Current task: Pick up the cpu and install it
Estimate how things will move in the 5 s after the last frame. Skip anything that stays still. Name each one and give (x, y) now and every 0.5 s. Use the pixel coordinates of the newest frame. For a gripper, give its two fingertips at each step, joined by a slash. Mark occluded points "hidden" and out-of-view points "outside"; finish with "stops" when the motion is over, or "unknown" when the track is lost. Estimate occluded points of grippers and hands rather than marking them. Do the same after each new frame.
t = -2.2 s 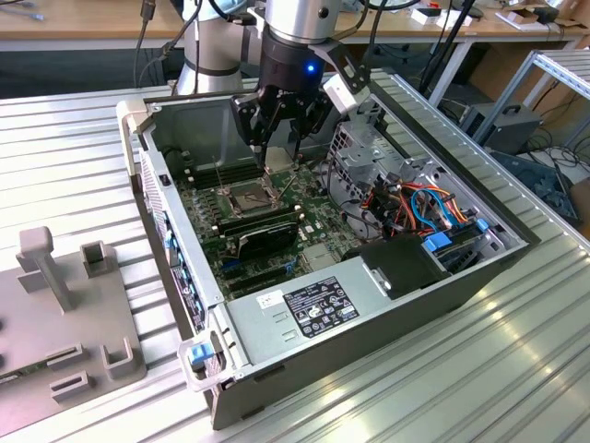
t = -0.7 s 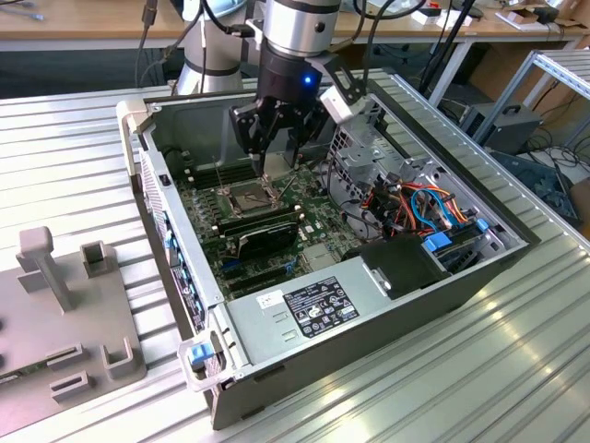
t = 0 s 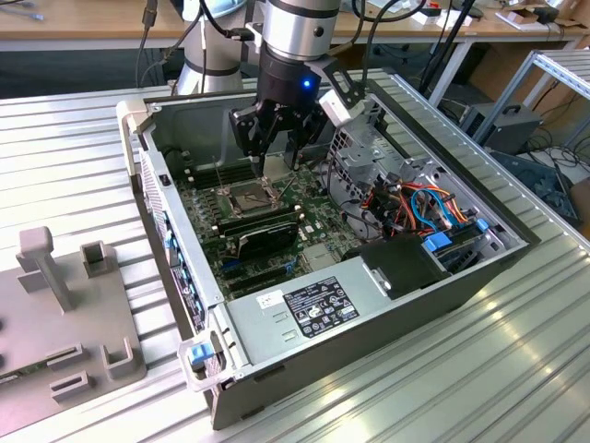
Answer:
square silver CPU chip: (276, 168) (276, 168) (274, 168) (271, 169) (267, 168) (263, 169) (260, 171) (257, 174) (257, 176) (257, 172) (259, 167)
gripper: (287, 166)/(260, 172) (287, 166)/(260, 172) (287, 167)/(260, 173) (283, 166)/(256, 173) (278, 165)/(252, 171) (274, 166)/(248, 172) (271, 168)/(246, 173) (269, 172)/(244, 178) (268, 173)/(244, 179) (269, 170)/(244, 176) (271, 161)/(245, 167)

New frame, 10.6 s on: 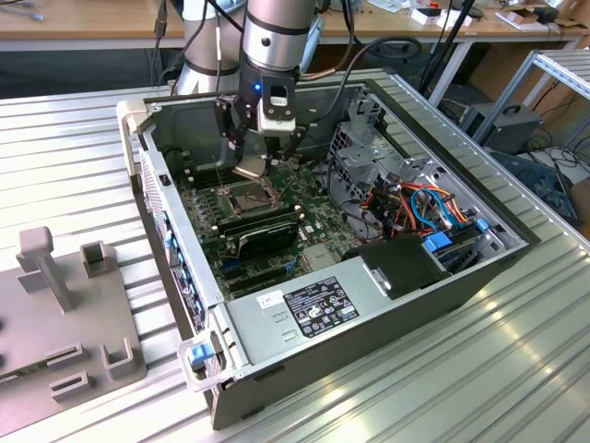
gripper: (266, 171)/(240, 161) (265, 173)/(240, 161) (263, 175)/(241, 162) (261, 177)/(241, 162) (260, 178)/(242, 162) (258, 180)/(242, 162) stops

